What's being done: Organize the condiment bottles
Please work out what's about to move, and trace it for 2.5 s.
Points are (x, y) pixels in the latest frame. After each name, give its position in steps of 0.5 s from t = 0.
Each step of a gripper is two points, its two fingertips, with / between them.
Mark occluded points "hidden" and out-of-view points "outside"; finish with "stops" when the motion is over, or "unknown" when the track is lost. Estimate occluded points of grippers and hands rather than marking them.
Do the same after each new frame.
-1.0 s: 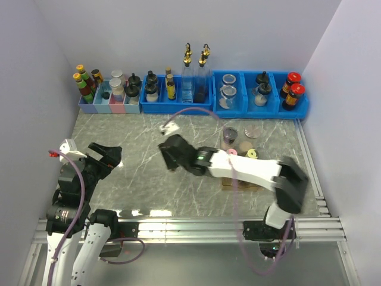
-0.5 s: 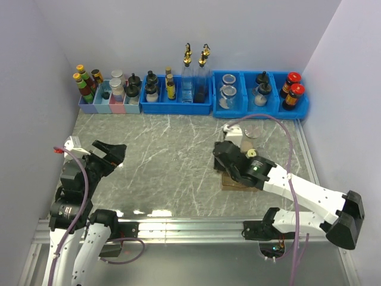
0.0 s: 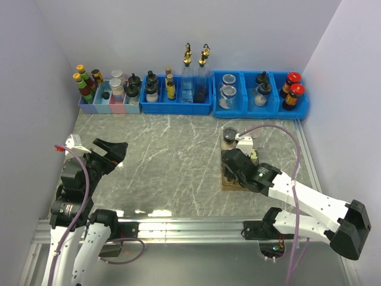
robot's left gripper: (112, 154)/(125, 142) (112, 154)/(125, 142) (112, 154)/(125, 142) (116, 152)/(129, 141) (120, 149)/(133, 140) (122, 147)/(136, 140)
robot's right gripper: (227, 166)/(237, 166) (223, 166)/(232, 166) (219, 166)/(235, 166) (214, 152)/(234, 150) (219, 150)/(237, 146) (227, 151)/(245, 147)

